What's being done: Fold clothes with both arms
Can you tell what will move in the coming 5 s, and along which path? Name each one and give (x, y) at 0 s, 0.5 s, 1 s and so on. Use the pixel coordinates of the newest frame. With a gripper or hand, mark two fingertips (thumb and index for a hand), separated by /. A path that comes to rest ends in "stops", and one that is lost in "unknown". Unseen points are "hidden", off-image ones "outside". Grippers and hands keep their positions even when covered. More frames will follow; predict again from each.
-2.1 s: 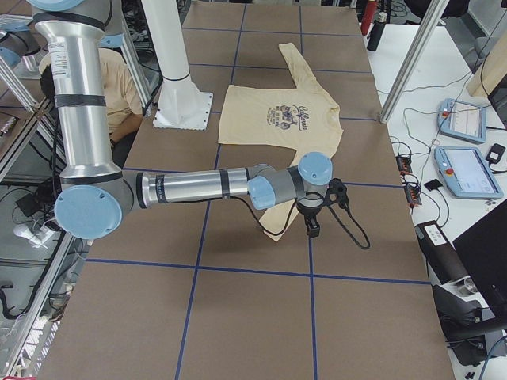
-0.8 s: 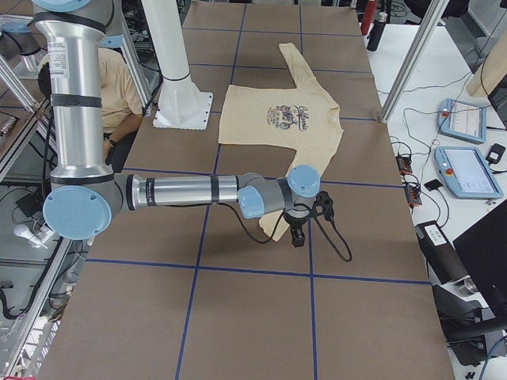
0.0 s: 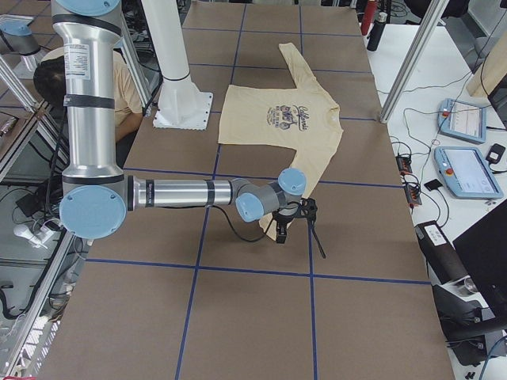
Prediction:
pale yellow long-sleeve shirt: (290, 123) (290, 123) (290, 123) (290, 123) (290, 123) (289, 122) (288, 121) (287, 118) (285, 115) stops
hand on the left: outside outside outside outside outside outside (86, 160)/(82, 166) (92, 164)/(88, 171) (99, 168)/(95, 176) (102, 170)/(98, 178) (103, 170)/(99, 178)
hand on the right: outside outside outside outside outside outside (82, 104)/(76, 110) (82, 123)/(77, 128) (82, 146)/(77, 150) (83, 156)/(78, 161) (84, 157)/(79, 162)
robot's left gripper: outside/(296, 5) outside/(296, 5) outside/(296, 5) outside/(296, 5) outside/(296, 5) outside/(296, 4) outside/(296, 4) outside/(297, 4) outside/(296, 4) (302, 5)/(296, 12) (297, 26)/(292, 32)
robot's right gripper: (279, 218)/(279, 240) (280, 223)/(278, 244) (278, 226)/(274, 247) (276, 230)/(274, 246) (275, 233)/(275, 235) (283, 215)/(283, 215) (303, 161)/(303, 161) (312, 107)/(312, 107) (314, 82)/(314, 82) (311, 76)/(310, 78) (313, 69)/(309, 81)

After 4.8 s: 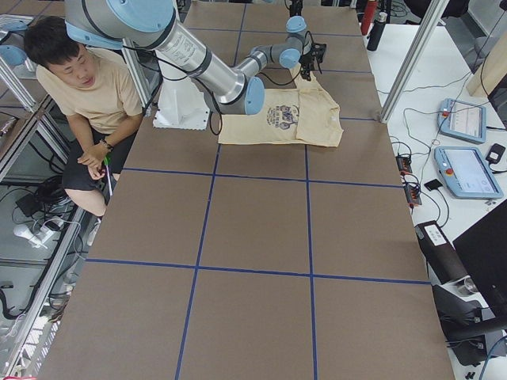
hand on the left: (103, 170)/(99, 178) (102, 169)/(98, 177) (102, 168)/(98, 176) (101, 168)/(97, 176) (101, 170)/(97, 176) (96, 162)/(91, 167) (87, 145)/(81, 149) (77, 128)/(70, 130) (71, 118)/(64, 120) stops
hand on the right: (83, 157)/(78, 161) (84, 157)/(79, 162) (85, 157)/(80, 163) (85, 158)/(80, 164) (84, 159)/(79, 165) (83, 160)/(80, 166) (84, 161)/(82, 168) stops
robot's left gripper: (299, 18)/(294, 24) (295, 32)/(290, 38) (294, 37)/(290, 42) (293, 41)/(291, 45) (292, 43)/(290, 46) (291, 45)/(290, 45) (290, 45)/(290, 45) (298, 52)/(298, 52) (302, 79)/(302, 79) (308, 106)/(308, 106) (310, 111)/(311, 112)
robot's right gripper: (312, 72)/(309, 80) (313, 67)/(308, 81) (313, 69)/(308, 84) (313, 72)/(308, 86) (313, 73)/(308, 87) (313, 73)/(308, 87) (314, 78)/(309, 93) (318, 106)/(313, 123) (322, 143)/(318, 162) (318, 158)/(314, 178) (315, 156)/(310, 174)

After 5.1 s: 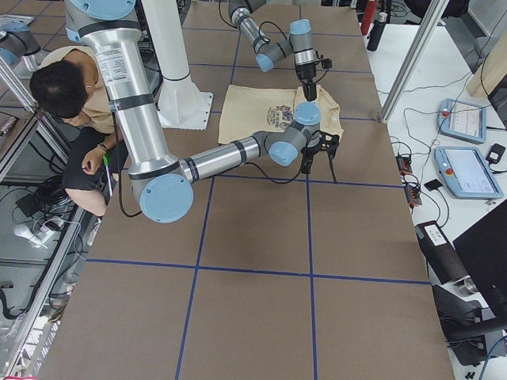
robot's left gripper: (311, 110)/(312, 111) (307, 87)/(310, 88) (303, 63)/(303, 64) (301, 52)/(301, 52) (300, 50)/(300, 51) (300, 50)/(300, 51) (300, 50)/(300, 51) (300, 50)/(301, 51) (300, 50)/(300, 51) (270, 60)/(273, 62) (235, 79)/(239, 84)
robot's right gripper: (313, 153)/(308, 172) (287, 132)/(279, 149) (261, 123)/(251, 138) (249, 123)/(237, 136) (245, 127)/(232, 140) (234, 133)/(221, 144) (229, 136)/(217, 146) (227, 137)/(217, 145) (222, 139)/(221, 139) stops

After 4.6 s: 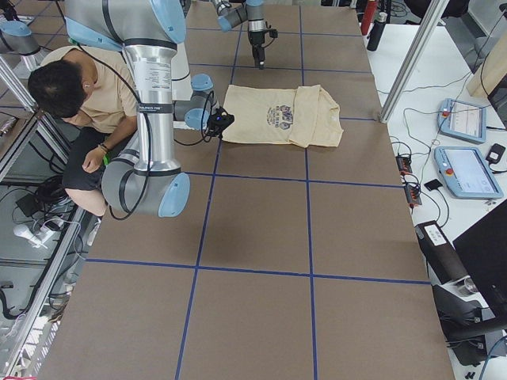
pale yellow long-sleeve shirt: (281, 116) (281, 116) (281, 116) (281, 116) (286, 116) (291, 116) (300, 116) (307, 116) stops
robot's left gripper: (259, 67)/(263, 69) (231, 82)/(234, 87) (228, 85)/(231, 89) (228, 86)/(230, 89) (229, 86)/(229, 86) (258, 75)/(258, 75) (300, 71)/(300, 71) (316, 74)/(316, 75) (321, 79)/(321, 79) (324, 82)/(324, 82) (324, 82)/(325, 83)
robot's right gripper: (221, 138)/(221, 138) (221, 136)/(221, 136) (221, 136)/(221, 136) (221, 136)/(221, 136) (222, 133)/(222, 133) (251, 126)/(250, 127) (294, 124)/(294, 124) (321, 132)/(321, 132) (330, 140)/(330, 141) (335, 145)/(334, 145) (337, 144)/(336, 145)

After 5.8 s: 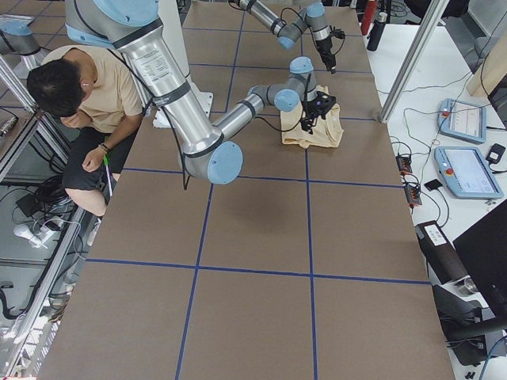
pale yellow long-sleeve shirt: (311, 116) (311, 116) (311, 116) (311, 116) (311, 116) (311, 116) (311, 116) (293, 121) (271, 127) (256, 131) (255, 132)
robot's left gripper: (328, 72)/(332, 75) (328, 71)/(332, 74) (327, 71)/(331, 73) (326, 71)/(330, 74) (325, 71)/(329, 74) (325, 71)/(329, 74) (325, 71)/(328, 74) (314, 68)/(318, 70) (300, 73)/(304, 74) (282, 84)/(286, 86) (261, 95)/(266, 99)
robot's right gripper: (323, 120)/(311, 134) (292, 123)/(281, 137) (287, 132)/(276, 145) (286, 137)/(279, 146) (287, 138)/(284, 143) (286, 139)/(286, 139) (284, 136)/(284, 136) (262, 134)/(262, 134) (226, 126)/(225, 126) (205, 125)/(204, 126) (223, 113)/(210, 122)

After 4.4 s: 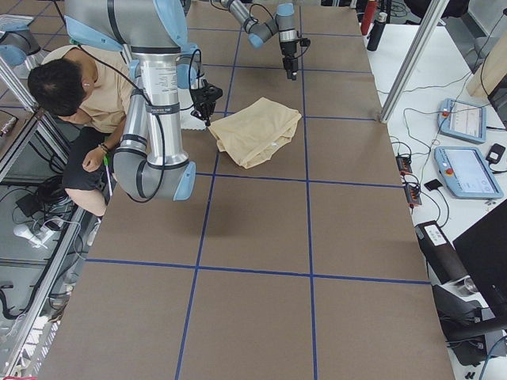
pale yellow long-sleeve shirt: (256, 131) (256, 132) (255, 132) (260, 128) (269, 120) (278, 111) (280, 110) (282, 110) stops
robot's left gripper: (288, 81)/(293, 82) (266, 92)/(270, 96) (257, 98)/(261, 102) (259, 101)/(260, 102) (274, 92)/(274, 92) (304, 85)/(304, 85) (320, 82)/(322, 85) (324, 78)/(327, 81) stops
robot's right gripper: (208, 126)/(208, 126) (215, 119)/(206, 125) (234, 106)/(220, 116) (237, 105)/(223, 115) (241, 105)/(227, 116) (250, 103)/(238, 114) (251, 104)/(239, 116) (252, 109)/(239, 120) (254, 114)/(240, 124) (253, 118)/(243, 124) (248, 119)/(247, 120)

